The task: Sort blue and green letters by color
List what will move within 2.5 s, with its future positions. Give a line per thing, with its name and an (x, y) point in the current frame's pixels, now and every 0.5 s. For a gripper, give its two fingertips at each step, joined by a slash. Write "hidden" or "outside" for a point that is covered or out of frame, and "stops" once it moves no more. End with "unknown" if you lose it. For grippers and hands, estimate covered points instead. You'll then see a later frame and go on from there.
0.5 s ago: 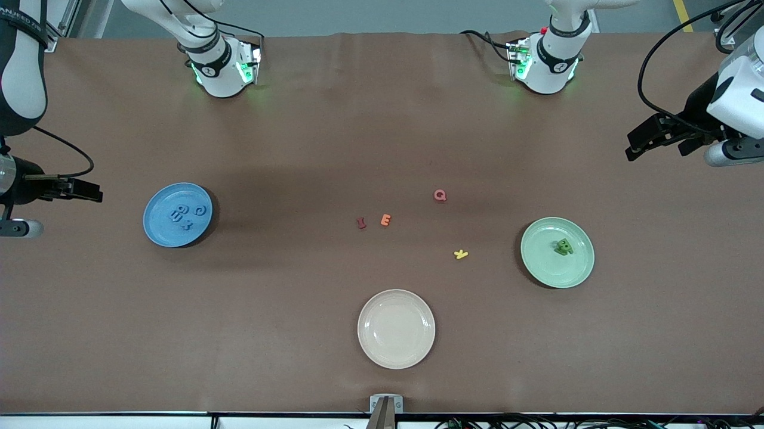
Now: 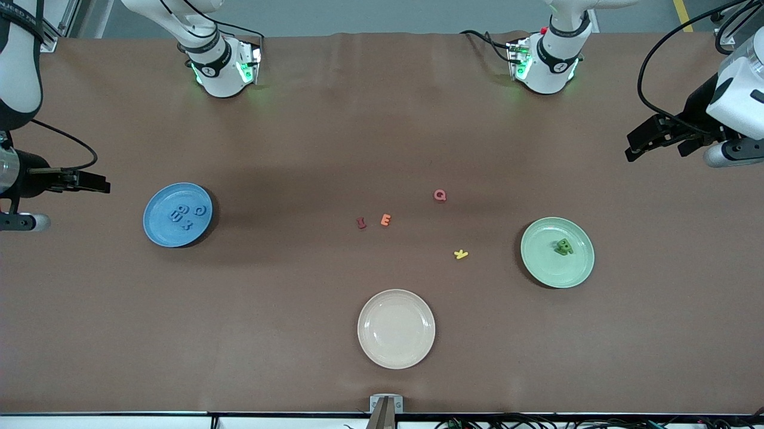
robot's right gripper: (64, 188)/(108, 188) (54, 179)/(99, 180) (28, 141)/(76, 141) stops

